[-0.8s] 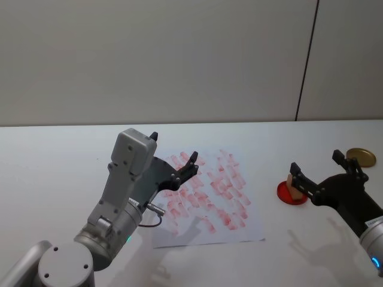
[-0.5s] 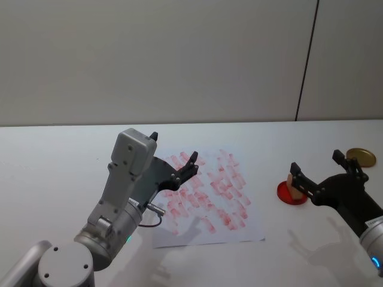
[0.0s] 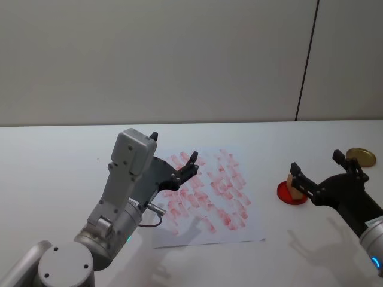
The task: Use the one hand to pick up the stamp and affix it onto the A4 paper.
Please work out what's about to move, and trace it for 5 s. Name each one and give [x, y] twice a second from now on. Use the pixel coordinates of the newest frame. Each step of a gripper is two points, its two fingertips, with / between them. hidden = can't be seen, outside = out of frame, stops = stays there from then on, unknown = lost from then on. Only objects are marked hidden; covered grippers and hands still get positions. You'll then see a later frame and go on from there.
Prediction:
wooden stamp: [295, 187] [296, 187] [297, 187] [297, 187] [296, 188] [295, 189] [297, 190] [292, 175] [265, 163] [251, 176] [246, 188]
robot's right gripper: [289, 174]/[328, 161] [289, 177]/[328, 168] [286, 180]/[323, 175] [278, 184]/[310, 180] [279, 189]/[296, 187] [286, 192]/[294, 191] [290, 194]/[297, 193] [284, 178]/[292, 177] [255, 163]/[263, 161] [236, 182]/[243, 180] [239, 193]/[247, 191]

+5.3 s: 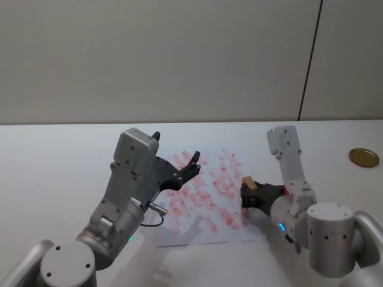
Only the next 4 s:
wooden stamp: [249, 190] [245, 191] [240, 191] [237, 181] [246, 156] [270, 149] [292, 165] [309, 179] [307, 185]
white paper with red stamp marks: [205, 197] [202, 198] [196, 199] [192, 199] [190, 200] stops
robot's right gripper: [242, 193]/[249, 191] [238, 197]/[245, 195] [233, 202]/[240, 201] [228, 194]/[236, 192] [235, 157]/[243, 154] [270, 149]/[279, 147] [299, 169]/[307, 167] [296, 184]/[304, 183] [283, 184]/[304, 181]

